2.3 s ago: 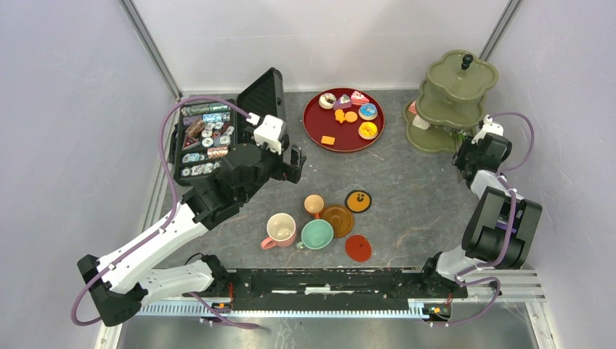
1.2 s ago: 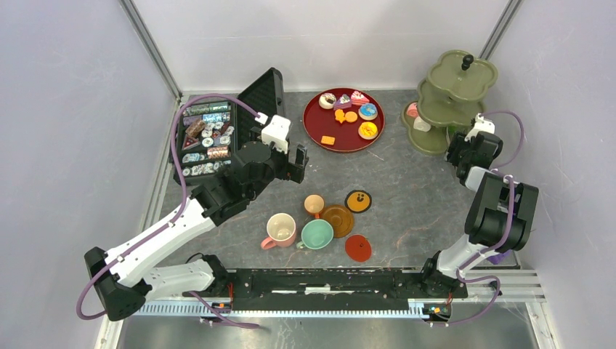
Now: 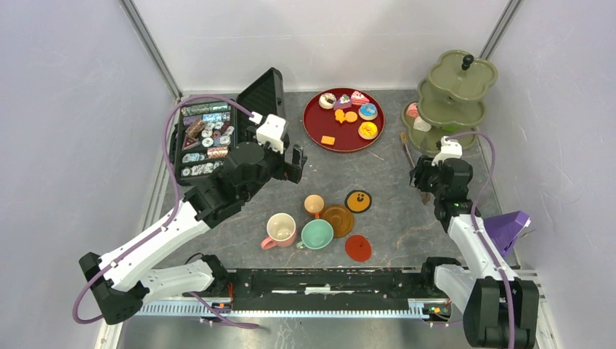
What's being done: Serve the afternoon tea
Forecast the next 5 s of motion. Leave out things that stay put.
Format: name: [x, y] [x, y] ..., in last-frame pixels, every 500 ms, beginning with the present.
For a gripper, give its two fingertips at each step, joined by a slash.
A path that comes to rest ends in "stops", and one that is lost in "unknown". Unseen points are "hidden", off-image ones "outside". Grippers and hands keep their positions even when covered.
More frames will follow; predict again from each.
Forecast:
metal serving tongs: [415, 168] [387, 127] [378, 103] [373, 106] [372, 108] [370, 112] stops
robot's right gripper: [410, 172]/[425, 173] [384, 120]/[398, 115] [378, 106]/[389, 99] [375, 110]/[383, 105] [376, 112]/[382, 107] [372, 121]/[379, 115] [371, 123]/[380, 117] [372, 122]/[380, 116] [373, 124]/[382, 117] [375, 117]/[385, 109] [371, 120]/[381, 113]

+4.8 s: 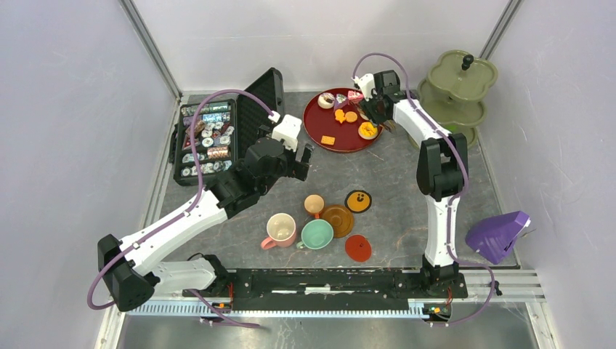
purple cake slice: [340, 101] [338, 103] [331, 114] [329, 117] [328, 117] [327, 117] [326, 114] [327, 112] [329, 112] [331, 111] [334, 111]
pink cake slice: [355, 96] [349, 96] [342, 100] stops
white donut with chocolate drizzle: [326, 100] [323, 101] [318, 108] stops
orange fish-shaped cookie: [340, 116] [340, 117] [337, 123] [335, 125] [332, 126] stops
metal serving tongs: [369, 112] [364, 115] [359, 123] [357, 124] [352, 127] [343, 131] stops
robot's right gripper: [373, 121]/[383, 114] [368, 122]/[376, 115] [364, 134]/[371, 127] [363, 134]/[371, 128] [353, 130]/[362, 127] [341, 143]/[351, 143] [337, 138]/[348, 140] [330, 138]/[340, 141] [328, 131]/[339, 133] [333, 134]/[345, 135] [338, 132]/[345, 132]

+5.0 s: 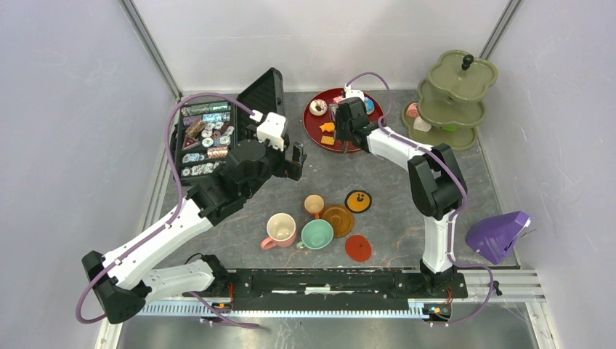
purple cake slice: [334, 111] [341, 103] [398, 138] [436, 146] [462, 144] [465, 137] [463, 136] stops
metal serving tongs: [340, 128] [350, 123] [404, 162] [437, 169] [457, 163] [459, 156] [457, 154] [455, 154] [455, 156] [456, 162] [410, 152]
robot's right gripper: [338, 132]/[345, 132] [349, 129]/[356, 129] [407, 164]/[414, 164] [438, 176]/[445, 178] [455, 163]/[462, 167] [455, 155]/[461, 159] [454, 153]/[459, 157] [451, 154]/[457, 158] [449, 154]/[458, 161] [451, 158]/[461, 165] [410, 168]/[420, 170]

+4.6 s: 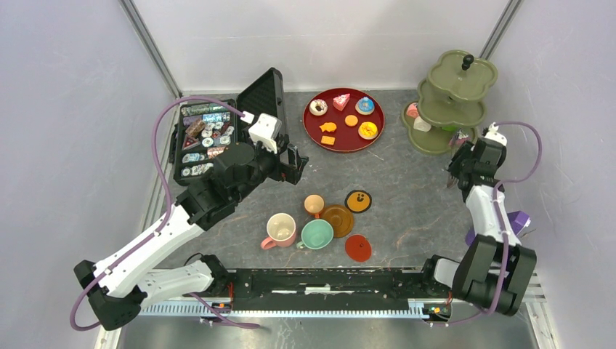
pink cake slice: [341, 101] [341, 101] [341, 101] [341, 101] [341, 101] [342, 100] [345, 97] [352, 97] [379, 113] [406, 130] [431, 144]
metal serving tongs: [456, 163] [403, 150] [360, 130] [355, 119] [351, 114] [344, 116] [351, 115] [361, 117] [386, 134] [411, 151] [434, 166]
robot's right gripper: [449, 162]/[459, 168] [401, 165]/[411, 166] [358, 136]/[368, 136] [351, 123]/[361, 126] [346, 116]/[358, 119] [341, 120]/[353, 122] [346, 123]/[353, 123] [359, 123]/[366, 122] [409, 167]/[415, 168] [424, 169]/[430, 171] [430, 166]/[436, 168]

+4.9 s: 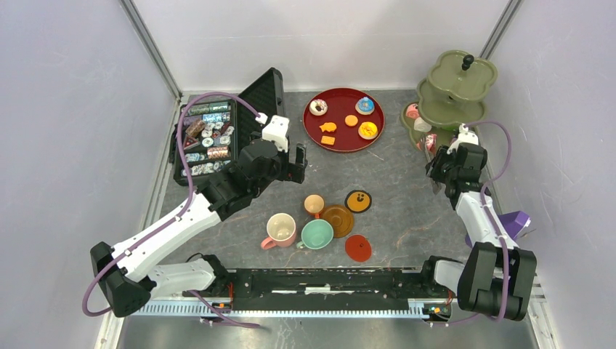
yellow donut: [368, 130] [368, 130] [368, 130] [368, 130] [367, 130] [366, 129] [365, 128] [365, 128] [364, 127] [366, 122] [412, 96]
metal serving tongs: [433, 166] [437, 164] [428, 162] [398, 160] [391, 154] [384, 148] [378, 144] [378, 144] [378, 144] [379, 138] [420, 121]
robot's right gripper: [428, 166]/[435, 168] [434, 161]/[442, 163] [434, 160]/[446, 164] [395, 163]/[408, 162] [380, 142]/[392, 139] [380, 146]/[392, 142] [376, 149]/[388, 144] [375, 149]/[387, 144] [375, 151]/[388, 145] [377, 144]/[386, 140] [415, 125]/[425, 124]

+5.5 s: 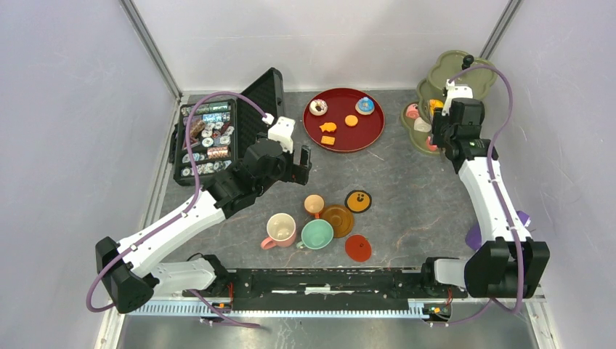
blue donut: [365, 106] [365, 106] [365, 106] [365, 106] [365, 106] [365, 106] [364, 103] [385, 99] [407, 95] hidden hidden
metal serving tongs: [440, 129] [438, 130] [431, 135] [380, 136] [375, 121] [372, 117] [368, 115] [385, 116] [403, 117] [412, 116] [419, 114]
robot's right gripper: [435, 133]/[445, 133] [432, 132]/[448, 132] [429, 132]/[445, 131] [377, 139]/[390, 136] [372, 124]/[386, 123] [367, 121]/[381, 121] [367, 117]/[373, 117] [390, 114]/[397, 114] [406, 123]/[412, 125] [409, 109]/[415, 112] [420, 109]/[427, 112]

